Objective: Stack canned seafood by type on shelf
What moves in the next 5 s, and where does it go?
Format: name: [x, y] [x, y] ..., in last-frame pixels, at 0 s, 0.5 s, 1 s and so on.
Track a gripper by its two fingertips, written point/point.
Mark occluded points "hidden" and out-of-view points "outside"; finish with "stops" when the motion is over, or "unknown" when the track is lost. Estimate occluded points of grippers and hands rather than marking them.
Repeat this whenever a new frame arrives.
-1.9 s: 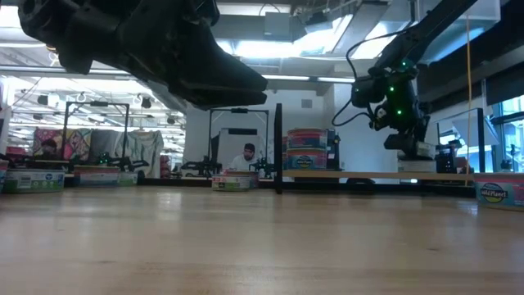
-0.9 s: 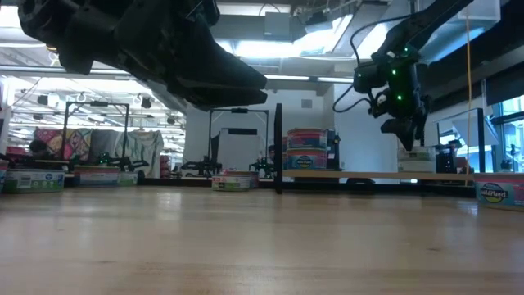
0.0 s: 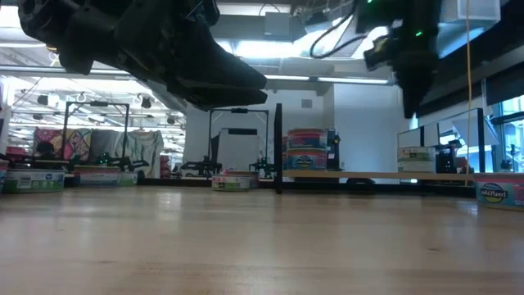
pink and blue seafood can: [507, 191] [507, 191] [493, 191] [441, 190] [379, 189] [349, 188] [339, 188] [333, 182] [330, 172] stops
robot's left gripper: [265, 97]/[264, 84] [266, 95]/[265, 82] [266, 95]/[265, 82] [265, 98]/[265, 83] [259, 114]/[259, 101] [256, 118]/[259, 107] [303, 108]/[308, 121] [323, 144]/[319, 172] [309, 171]/[304, 191] [304, 159]/[308, 165] [303, 161]/[308, 163]
robot's right gripper: [408, 110]/[407, 111] outside/[504, 146] [517, 171]/[494, 170] [439, 174]/[429, 176] [374, 167]/[369, 175] [314, 142]/[315, 156] [377, 134]/[372, 141] [411, 152]/[404, 155] [400, 136]/[391, 143] [385, 130]/[376, 136] [359, 136]/[352, 148]

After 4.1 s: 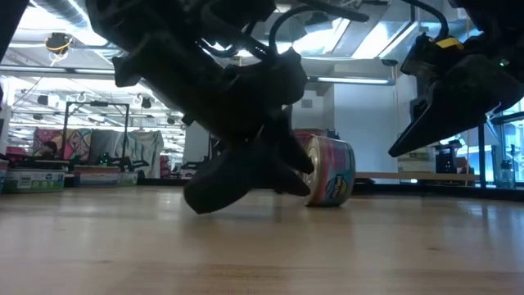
pink and blue seafood can: [329, 170] [331, 171] [333, 172] [325, 171] [315, 168] [338, 122] [362, 109] [357, 126] [347, 151] [345, 153] [344, 155]
robot's left gripper: [309, 170]/[305, 190] [303, 158]/[308, 162] [306, 159]/[311, 160] [324, 166]/[331, 167] [323, 162]/[329, 164] [252, 128]/[251, 129] [245, 133]/[244, 135] [245, 133]/[245, 134] [248, 123]/[246, 124] stops
robot's right gripper: [400, 136]/[391, 142] [379, 130]/[370, 136] [355, 127]/[351, 145] [330, 137]/[337, 152] [330, 152]/[334, 157] [349, 102]/[353, 110] [372, 92]/[381, 100] [360, 111]/[371, 119] [347, 134]/[358, 144] [341, 139]/[353, 150] [344, 140]/[360, 151]

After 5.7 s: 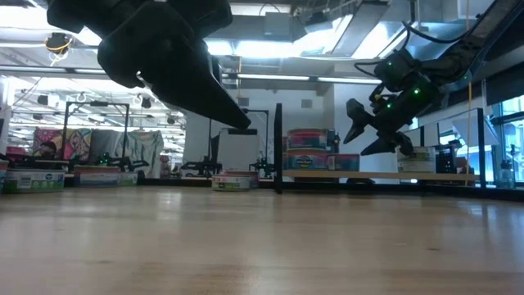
pink and blue seafood can: [0, 177] [0, 177] [0, 177] [0, 177] [0, 177] [0, 177] [0, 177] [0, 177] [7, 170] [14, 173] [21, 178]
robot's left gripper: [248, 124]/[246, 124] [247, 124]/[245, 125] [247, 124]/[245, 125] [247, 125]/[245, 125] [256, 116]/[254, 115] [212, 127]/[191, 131] [56, 116]/[43, 129] outside outside [12, 155]/outside [48, 156]/[33, 156]
robot's right gripper: [343, 136]/[359, 147] [350, 142]/[367, 150] [342, 148]/[359, 158] [337, 131]/[352, 142] [337, 86]/[344, 101] [340, 47]/[339, 70] [331, 70]/[331, 90] [330, 76]/[330, 96] [331, 78]/[330, 96] stops

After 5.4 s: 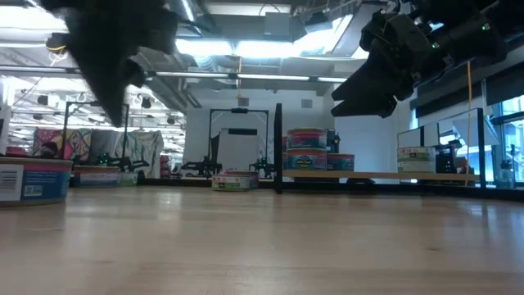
pink and blue seafood can: [26, 182] [34, 184] [208, 187] [240, 187] [239, 187] [238, 187] stops
robot's left gripper: [118, 125]/[112, 117] [50, 165]/[27, 164] [211, 180]/[204, 181] [213, 139]/[207, 136] [214, 164]/[207, 166] [206, 173]/[198, 175] [207, 173]/[199, 176] [206, 174]/[198, 177] [206, 174]/[198, 177] [201, 179]/[192, 182] [203, 179]/[194, 182]
robot's right gripper: [333, 82]/[332, 100] [333, 84]/[332, 101] [334, 85]/[333, 102] [336, 89]/[335, 106] [335, 88]/[334, 105] [335, 88]/[334, 104] [335, 91]/[320, 107] [296, 123]/[276, 110] [270, 167]/[252, 138] [271, 174]/[252, 141] [268, 190]/[249, 153]

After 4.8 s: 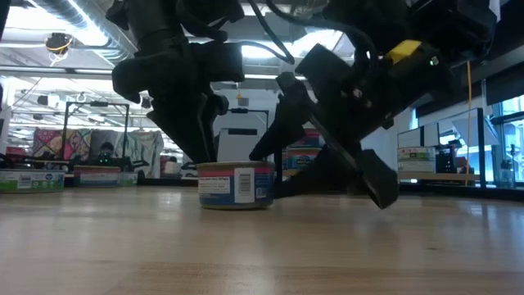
pink and blue seafood can: [236, 185] [234, 183] [236, 185] [234, 184] [227, 183] [222, 183] [220, 178] [246, 152] [292, 113] [338, 74] [360, 75]
robot's left gripper: [204, 178]/[196, 182] [202, 179]/[193, 182] [204, 182]/[196, 186] [201, 183]/[193, 187] [193, 175]/[184, 179] [187, 180]/[178, 184] [186, 180]/[176, 184] [185, 180]/[175, 185] [194, 157]/[187, 158] [193, 136]/[186, 137] [217, 151]/[214, 153]
robot's right gripper: [269, 175]/[250, 141] [263, 187]/[244, 149] [268, 195]/[246, 157] [266, 186]/[246, 148] [267, 186]/[245, 148] [261, 183]/[239, 144] [255, 192]/[233, 152] [238, 184]/[218, 144] [249, 152]/[237, 123] [346, 69]/[334, 58] [368, 63]/[367, 53]

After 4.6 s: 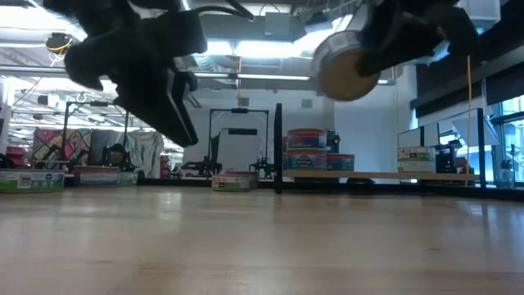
pink and blue seafood can: [347, 66] [363, 77] [352, 106] [340, 135] [338, 138] [338, 139] [338, 141] stops
robot's left gripper: [195, 142]/[188, 144] [220, 148]/[218, 150] [218, 150]/[219, 149] [218, 149]/[218, 148] [219, 148]/[219, 148] [219, 148]/[219, 148] [219, 148]/[219, 149] [219, 148]/[218, 149] [219, 148]/[218, 149] [224, 145]/[225, 144] [233, 131]/[243, 135]
robot's right gripper: [358, 60]/[348, 49] [367, 73]/[367, 62] [348, 99]/[349, 92] [339, 130]/[340, 122] [338, 138]/[338, 130] [338, 141]/[338, 129] [339, 143]/[338, 130] [344, 137]/[342, 125] [355, 124]/[355, 117] [339, 105]/[337, 104] [334, 114]/[328, 115]

